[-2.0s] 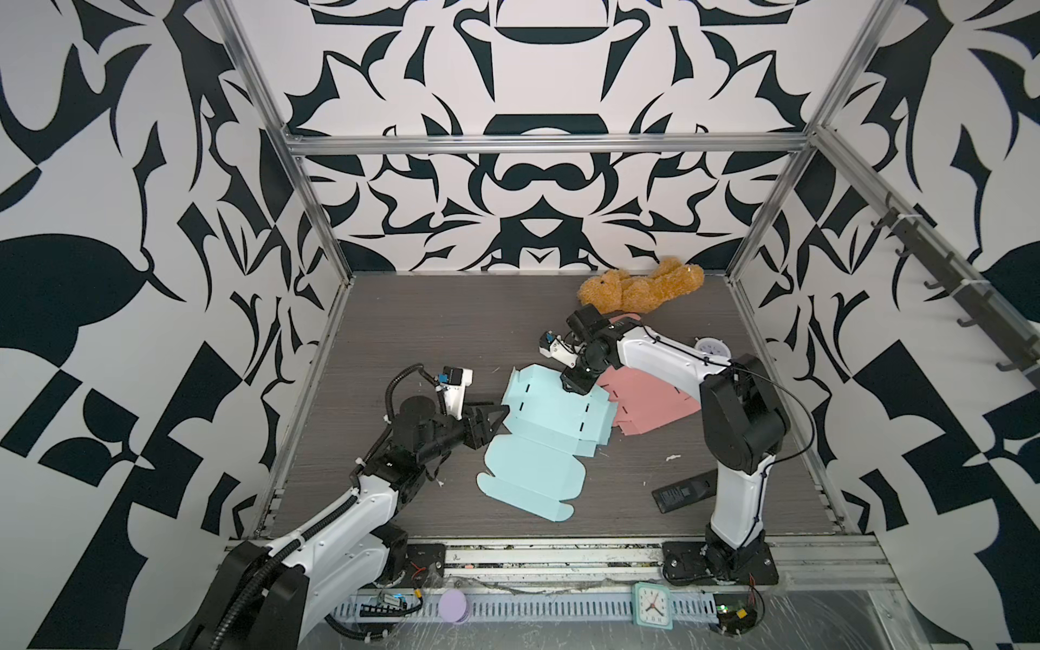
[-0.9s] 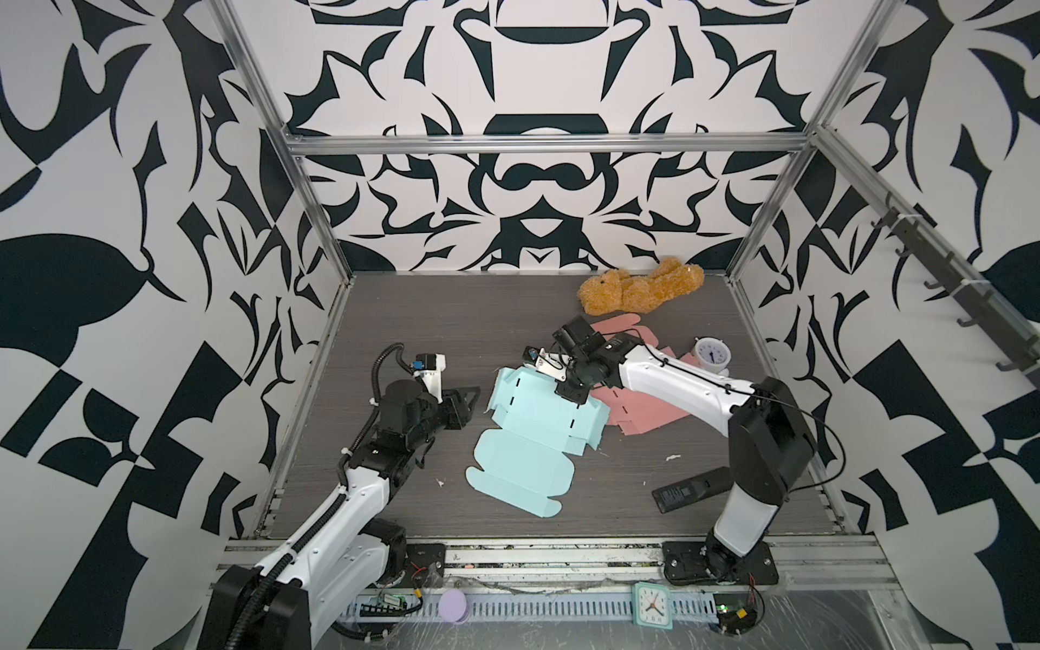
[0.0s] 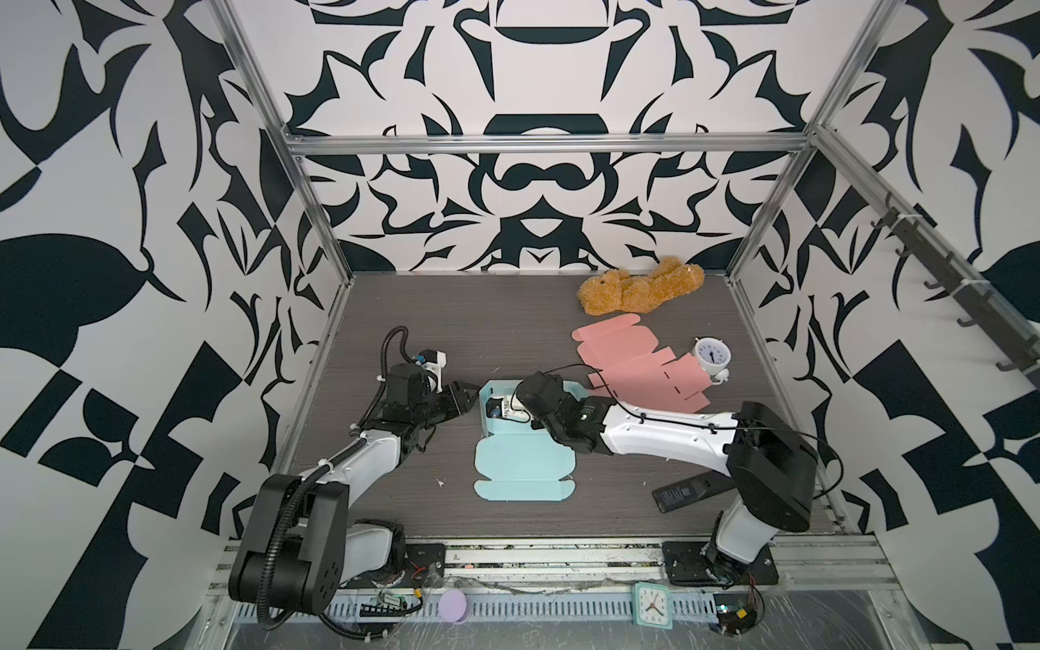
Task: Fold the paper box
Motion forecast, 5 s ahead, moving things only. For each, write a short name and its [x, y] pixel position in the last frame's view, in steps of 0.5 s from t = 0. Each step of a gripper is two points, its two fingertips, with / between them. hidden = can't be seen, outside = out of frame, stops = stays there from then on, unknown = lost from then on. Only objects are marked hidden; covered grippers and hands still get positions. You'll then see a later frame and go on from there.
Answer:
robot's left gripper: [468, 394]/[480, 389] [469, 414]/[481, 409] [467, 416]/[481, 412] [476, 423]/[491, 420] [484, 417]/[499, 417] [489, 408]/[502, 411] [491, 406]/[502, 410] [495, 406]/[497, 407] [497, 407]/[500, 408] stops
robot's right gripper: [533, 385]/[533, 384] [531, 388]/[531, 387] [530, 389]/[530, 388] [532, 387]/[532, 386] [532, 388]/[531, 388] [531, 390]/[531, 389] [532, 394]/[531, 393] [528, 402]/[527, 398] [529, 423]/[541, 390] [516, 367]/[540, 346] [507, 396]/[526, 386]

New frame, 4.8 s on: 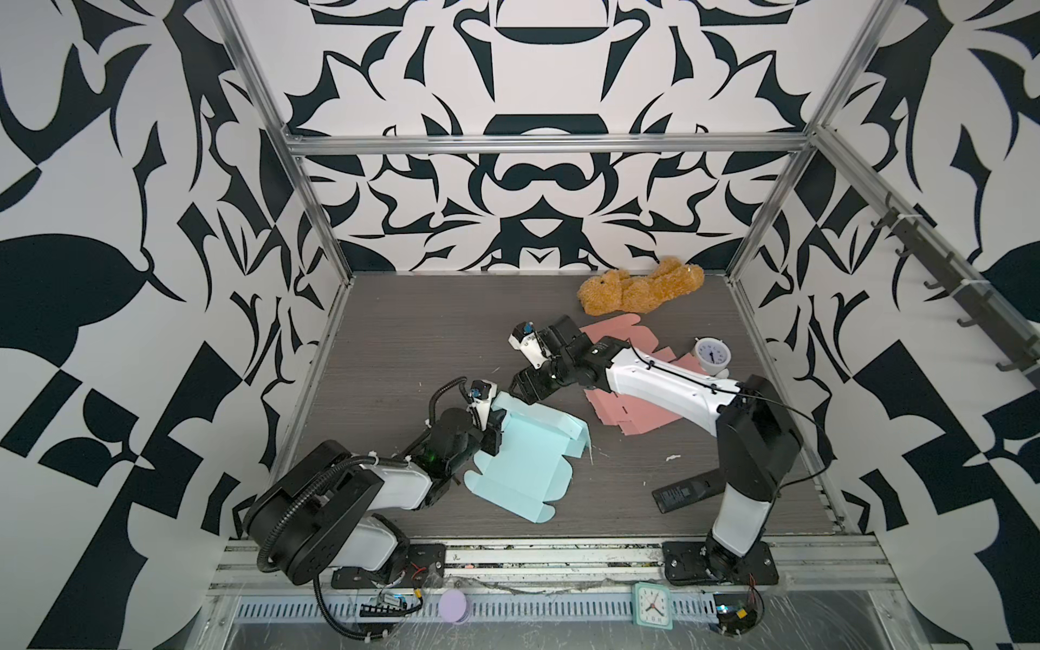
robot's right gripper: [510, 391]/[531, 378] [503, 402]/[519, 394] [505, 405]/[518, 400] [511, 409]/[524, 404] [514, 411]/[528, 407] [516, 413]/[530, 409] [516, 421]/[529, 419] [519, 425]/[532, 424] [520, 422]/[533, 423] [551, 375]/[567, 376] [535, 413]/[550, 412]

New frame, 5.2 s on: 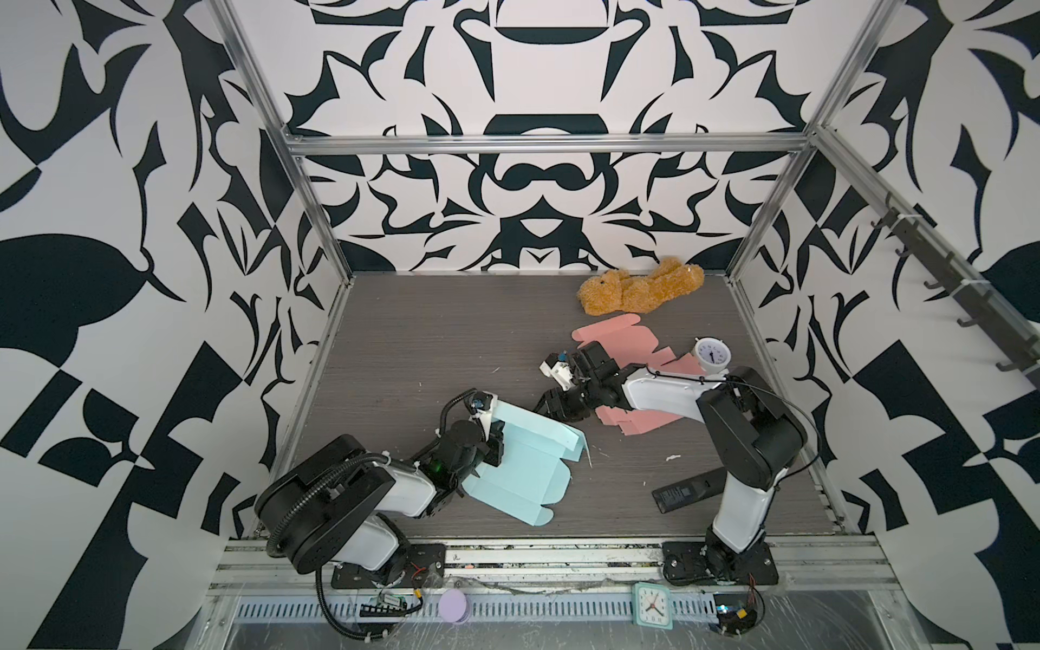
light blue paper box: [525, 460] [518, 465] [513, 469] [515, 469] [522, 462] [519, 446] [513, 438] [511, 440] [510, 441] [506, 430] [498, 409]
robot's left gripper: [499, 420]/[502, 421] [497, 422]/[502, 424] [495, 422]/[502, 425] [496, 423]/[502, 425] [496, 423]/[501, 425] [482, 412]/[485, 412] [472, 411]/[475, 411] [469, 415]/[473, 415] [470, 415]/[473, 415] [466, 408]/[470, 407] [461, 394]/[463, 393]
robot's right gripper: [530, 419]/[544, 418] [525, 428]/[538, 426] [526, 433]/[538, 431] [530, 431]/[542, 431] [538, 420]/[550, 419] [581, 373]/[585, 370] [570, 390]/[571, 390] [554, 393]/[555, 393] [544, 398]/[544, 397] [549, 383]/[550, 383] [581, 384]/[582, 384]

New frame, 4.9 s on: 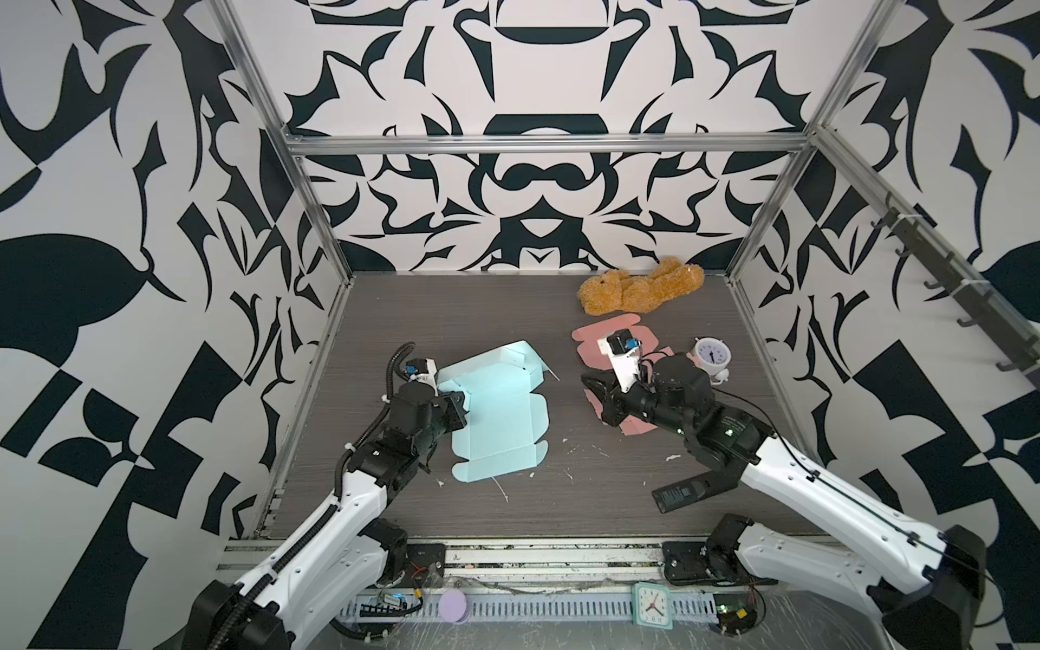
light blue paper box: [497, 409] [501, 409] [504, 409] [507, 409] [503, 415] [502, 422] [505, 430] stops
robot's left gripper: [459, 396]/[462, 395] [474, 397]/[477, 396] [481, 397]/[484, 396] [482, 396]/[484, 395] [476, 400]/[478, 399] [473, 405]/[475, 404] [479, 411]/[481, 411] [480, 413]/[482, 413] [476, 415]/[478, 414] [467, 417]/[470, 416] [465, 415]/[468, 414]
robot's right gripper: [581, 378]/[582, 378] [560, 386]/[560, 386] [550, 378]/[553, 376] [545, 381]/[551, 377] [560, 401]/[567, 393] [571, 392]/[576, 383] [555, 400]/[558, 390] [545, 403]/[547, 397] [531, 406]/[537, 397] [516, 406]/[525, 397] [516, 402]/[527, 391]

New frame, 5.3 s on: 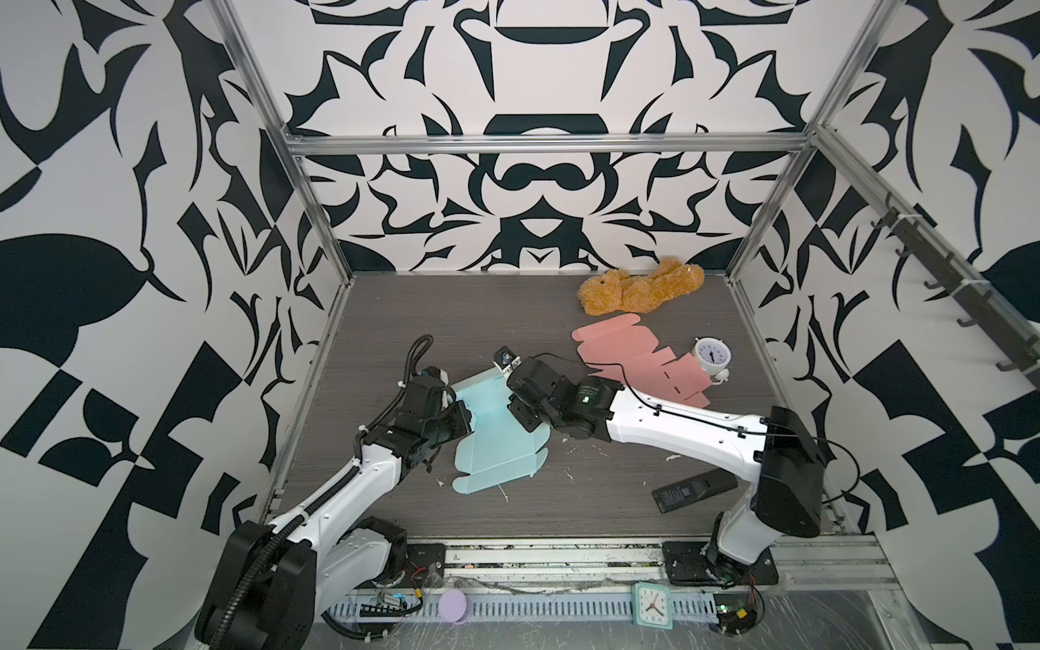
light blue paper box: [499, 431] [503, 428] [508, 423] [512, 417] [514, 412] [514, 409] [514, 409] [515, 408] [515, 409] [515, 420] [517, 427]
robot's left gripper: [467, 416]/[470, 415] [472, 415]/[475, 414] [480, 410]/[483, 409] stops
robot's right gripper: [516, 396]/[526, 386] [517, 385]/[525, 378] [525, 374]/[530, 368] [528, 366]/[530, 364] [529, 360]/[531, 358] [528, 357]/[530, 355] [529, 355]/[531, 353] [531, 356]/[534, 354] [530, 355]/[532, 353] [529, 365]/[538, 355] [518, 381]/[545, 358]

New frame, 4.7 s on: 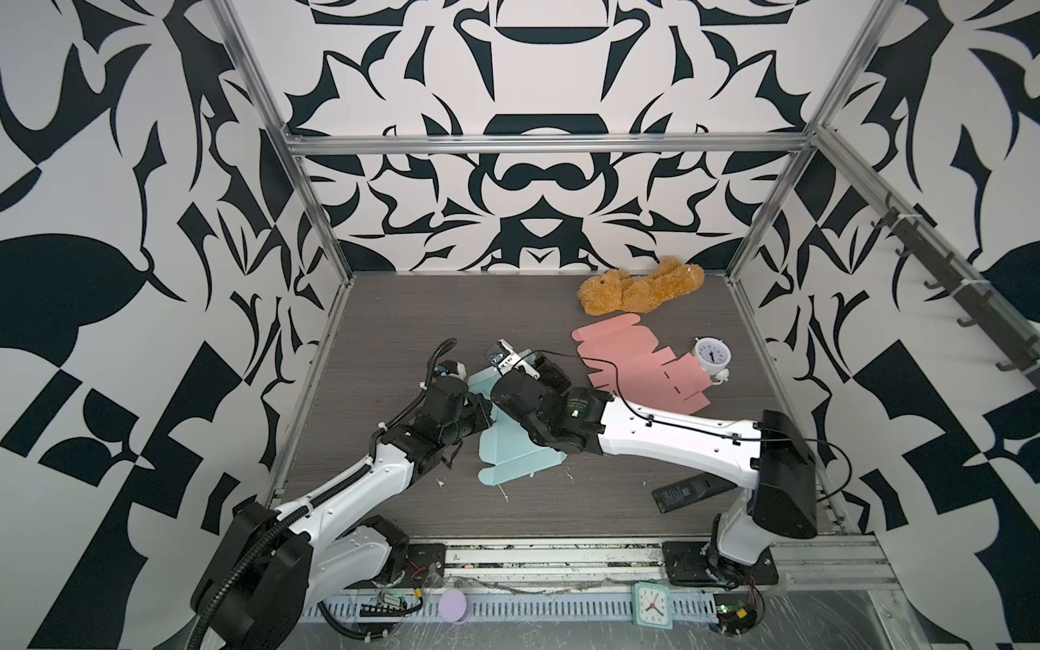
light blue paper box: [515, 424] [518, 430] [520, 443] [520, 454] [517, 456] [514, 454] [512, 453] [513, 453] [515, 449] [522, 441] [528, 431]
robot's left gripper: [488, 405]/[490, 404] [486, 401]/[489, 400] [501, 411]/[504, 412] [504, 413]/[506, 414] [501, 417]/[504, 418] [501, 412]/[506, 414] [497, 411]/[505, 413] [495, 415]/[506, 418] [494, 416]/[507, 419] [483, 423]/[500, 425] [475, 431]/[494, 430]
robot's right gripper: [524, 370]/[540, 355] [520, 378]/[553, 352] [522, 376]/[550, 358] [505, 403]/[528, 389] [505, 417]/[527, 406] [510, 419]/[531, 409] [523, 424]/[547, 412] [526, 422]/[549, 410] [526, 416]/[547, 406] [532, 405]/[551, 398] [539, 399]/[556, 395]

